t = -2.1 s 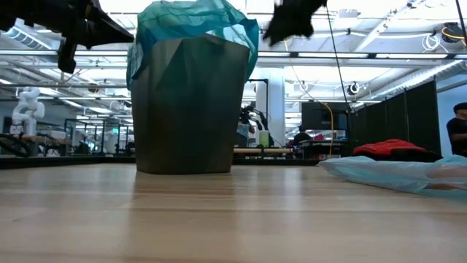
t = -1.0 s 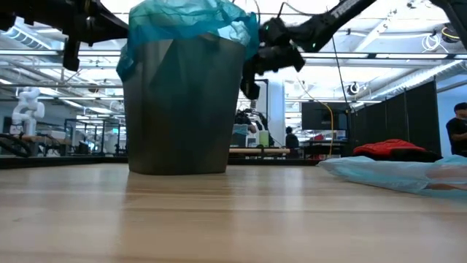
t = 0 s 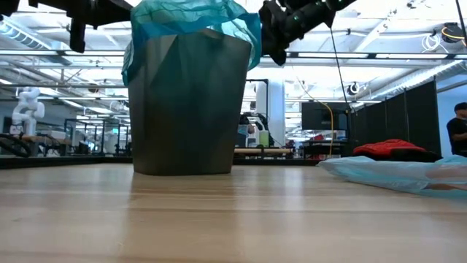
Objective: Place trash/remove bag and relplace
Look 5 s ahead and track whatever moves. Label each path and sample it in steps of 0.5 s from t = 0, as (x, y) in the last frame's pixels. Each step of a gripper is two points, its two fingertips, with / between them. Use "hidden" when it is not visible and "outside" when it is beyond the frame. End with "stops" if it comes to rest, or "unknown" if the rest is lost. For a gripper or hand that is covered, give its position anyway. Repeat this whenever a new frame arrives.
dark gray trash bin: (187, 96) (185, 88) (184, 80) (182, 72) (213, 73) (217, 76) (204, 82) (207, 81) (210, 81) stops
blue plastic bin liner: (191, 28) (175, 26) (159, 25) (143, 23) (189, 16) (210, 12) (215, 10) (215, 9) (216, 8) (216, 7) (220, 9)
robot's left gripper: (142, 13)/(142, 13) (133, 32)/(133, 32) (147, 53)/(147, 53) (148, 61)/(148, 61) (159, 46)/(159, 46) (165, 17)/(165, 17) (136, 69)/(136, 69) (145, 74)/(145, 74) (162, 71)/(162, 71) (148, 71)/(148, 71) (130, 56)/(130, 56)
robot's right gripper: (245, 56)/(245, 58) (233, 88)/(233, 88) (232, 83)/(232, 83) (250, 57)/(250, 57) (260, 40)/(260, 40) (270, 36)/(270, 36) (281, 38)/(281, 38) outside (283, 52)/(283, 52) (285, 51)/(285, 51) (291, 44)/(291, 44)

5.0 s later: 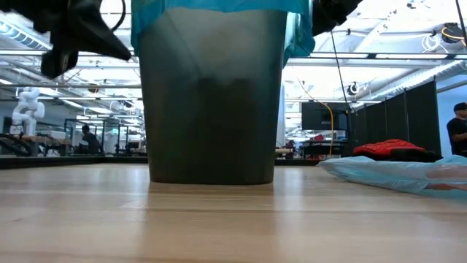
robot's left gripper: (130, 56)/(130, 56) (132, 68)/(132, 68) (138, 61)/(139, 53) (144, 68)/(144, 53) (146, 64)/(146, 48) (149, 50)/(149, 48) (140, 47)/(140, 47) (134, 74)/(134, 69) (139, 65)/(139, 48) (146, 61)/(146, 45) (148, 75)/(149, 58)

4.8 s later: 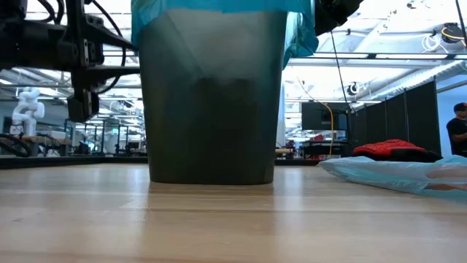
blue plastic bin liner: (221, 9) (230, 8) (239, 7) (246, 5) (248, 4) (248, 4) (249, 4) (251, 3) stops
robot's left gripper: (147, 68)/(147, 51) (150, 59)/(150, 43) (143, 5)/outside outside outside outside outside outside outside (169, 41)/(169, 41) (157, 71)/(160, 68)
robot's right gripper: (291, 45)/(291, 45) (291, 45)/(291, 45) (292, 45)/(292, 45) (284, 37)/(284, 37) (275, 59)/(276, 62) (248, 53)/(249, 70) (246, 23)/(246, 23) (251, 27)/(250, 34) (253, 36)/(252, 51) (255, 40)/(254, 54) (256, 42)/(255, 55)

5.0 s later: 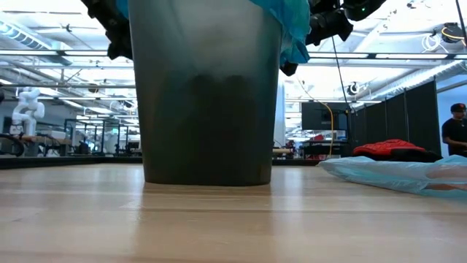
dark gray trash bin: (207, 79) (207, 79) (231, 75) (231, 75) (231, 75) (231, 75) (231, 75) (231, 75) (231, 75) (272, 64) (305, 68)
blue plastic bin liner: (254, 2) (254, 2) (270, 3) (268, 3) (266, 4) (266, 4) (266, 4) (266, 4) (266, 4) (269, 2) (305, 2)
robot's left gripper: (157, 71)/(160, 68) (173, 87)/(173, 86) (197, 36)/(197, 36) (197, 21)/(197, 21) (196, 23)/(196, 23) (195, 29)/(195, 29) stops
robot's right gripper: (256, 42)/(255, 55) (258, 44)/(256, 57) (258, 44)/(256, 57) (261, 37)/(258, 51) (251, 51)/(249, 73) (238, 35)/(237, 40) outside (251, 35)/(249, 50) (239, 32)/(237, 64) (229, 34)/(228, 38) outside

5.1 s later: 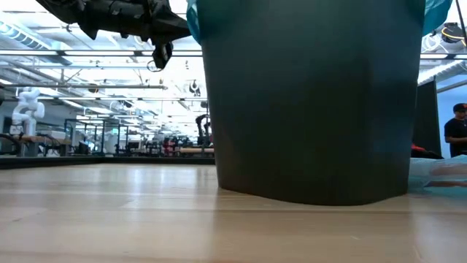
dark gray trash bin: (312, 69) (311, 69) (309, 69) (304, 70) (282, 71) (260, 73) (242, 75) (242, 75) (242, 75) (239, 76) (236, 78)
blue plastic bin liner: (314, 2) (314, 2) (314, 2) (308, 2) (281, 3) (254, 3) (232, 4) (233, 4) (233, 4) (230, 6) (226, 8)
robot's left gripper: (197, 30)/(197, 30) (194, 23)/(194, 23) (195, 30)/(195, 30) (195, 33)/(195, 33) (195, 34)/(195, 34) (196, 37)/(196, 37) (196, 39)/(196, 39) (195, 43)/(195, 43) (195, 43)/(195, 43) (196, 46)/(196, 46) (195, 51)/(195, 51)
robot's right gripper: outside (275, 12)/(272, 24) outside outside (357, 4)/(357, 4) (292, 48)/(292, 48) (283, 25)/(283, 25) (367, 19)/(367, 19) (333, 57)/(333, 57) (286, 51)/(286, 51) (278, 36)/(278, 36)

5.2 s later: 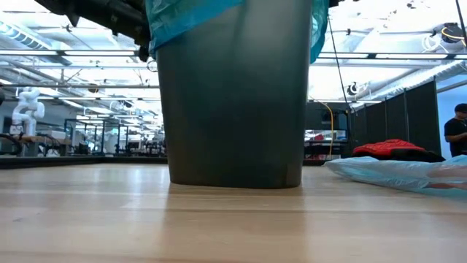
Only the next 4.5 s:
dark gray trash bin: (234, 79) (234, 79) (231, 79) (231, 80) (231, 80) (231, 80) (231, 80) (222, 79) (217, 79) (208, 79)
blue plastic bin liner: (225, 9) (225, 9) (221, 10) (221, 10) (222, 10) (222, 10) (222, 10) (210, 8) (203, 7) (190, 9)
robot's left gripper: (190, 47)/(190, 47) (184, 42)/(184, 42) (182, 42)/(182, 42) (182, 43)/(182, 43) (181, 45)/(181, 45) (181, 45)/(181, 45) (181, 45)/(181, 44) (181, 45)/(181, 45) (181, 45)/(181, 45) (183, 35)/(183, 35)
robot's right gripper: (289, 17)/(288, 17) (339, 16)/(327, 5) (313, 31)/(311, 11) (313, 6)/(313, 5) (358, 51)/(358, 51) (353, 21)/(353, 23) (333, 11)/(330, 40) (305, 16)/(303, 43) outside/(291, 2) outside

